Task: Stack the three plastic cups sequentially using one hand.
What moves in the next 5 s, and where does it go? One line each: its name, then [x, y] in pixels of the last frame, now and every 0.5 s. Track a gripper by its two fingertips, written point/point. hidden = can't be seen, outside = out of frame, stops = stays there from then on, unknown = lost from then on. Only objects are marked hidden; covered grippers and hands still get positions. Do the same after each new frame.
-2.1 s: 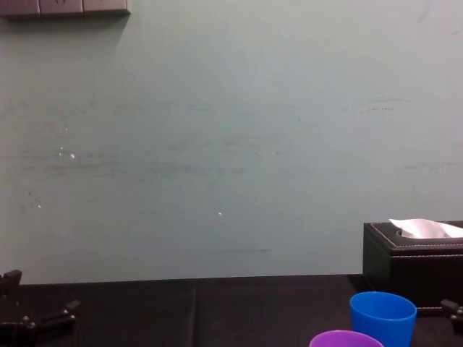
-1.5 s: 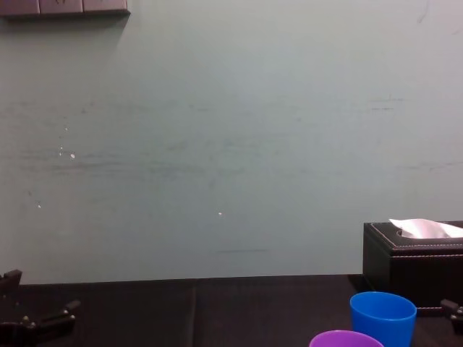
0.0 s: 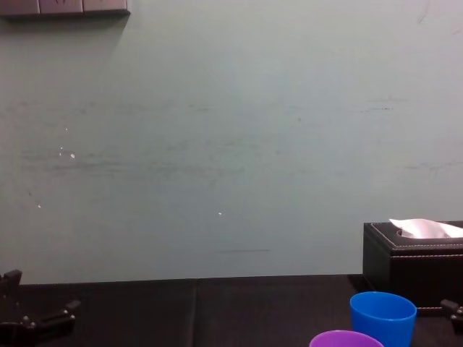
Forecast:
right gripper: [445, 305]/[462, 275] [443, 289]/[462, 260] [442, 279]/[462, 252] outside outside outside outside outside outside outside outside

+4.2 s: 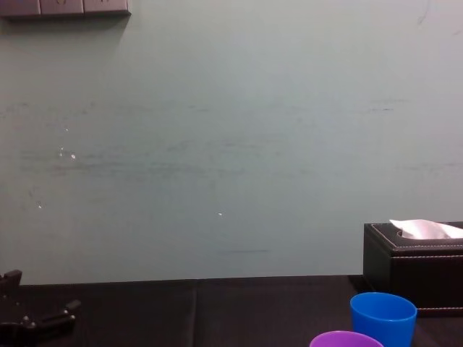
yellow plastic cup: hidden hidden hidden [456, 320] [442, 277] [410, 260] [391, 255] [388, 269] [386, 282] [386, 293] [387, 302]
right gripper: outside outside outside outside [418, 260]/[462, 239] [383, 244]/[426, 226] [362, 241]/[403, 224] [360, 256]/[401, 239] [358, 271]/[399, 253] [358, 282]/[399, 263] [358, 291]/[400, 270]

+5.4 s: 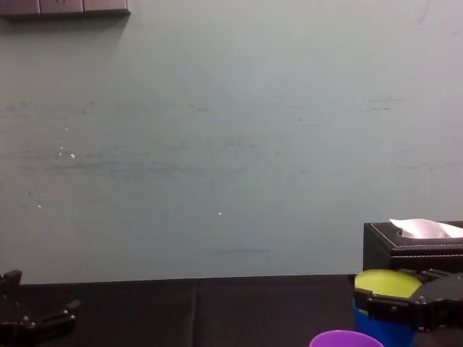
right gripper: [358, 298]/[401, 276] [371, 299]/[414, 271] [384, 299]/[428, 267] [397, 308]/[441, 277] [409, 346]/[451, 346] outside outside outside [318, 346]/[367, 346] [317, 346]/[365, 346] [316, 346]/[361, 346]

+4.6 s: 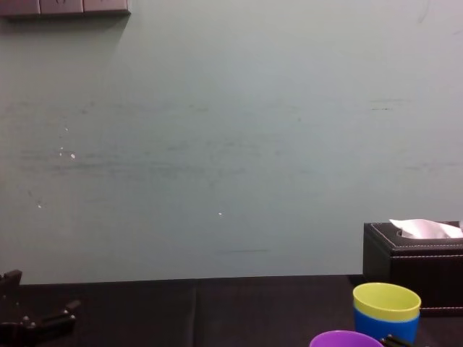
purple plastic cup: [346, 342] [345, 341] [346, 329] [351, 297] [357, 269] [372, 254] [381, 255] [385, 265] [386, 280] [386, 291] [386, 292]
right gripper: [317, 346]/[365, 346] [316, 346]/[361, 346] [315, 331]/[359, 327] [317, 292]/[362, 277] [322, 257]/[367, 234] [339, 241]/[381, 221] [349, 242]/[390, 223] [352, 254]/[394, 235] [353, 271]/[395, 251] [354, 285]/[396, 264] [354, 285]/[396, 264]

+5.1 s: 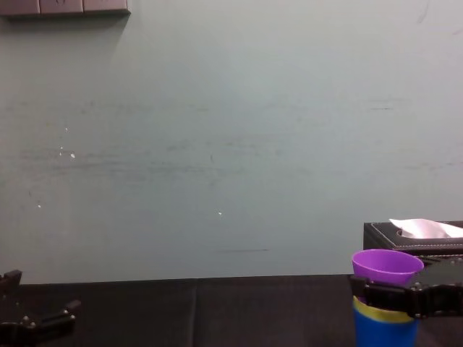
purple plastic cup: [386, 292] [386, 308] stops
right gripper: [354, 285]/[396, 264] [350, 288]/[398, 262] [354, 268]/[403, 246] [389, 254]/[445, 237] outside outside outside outside outside outside outside

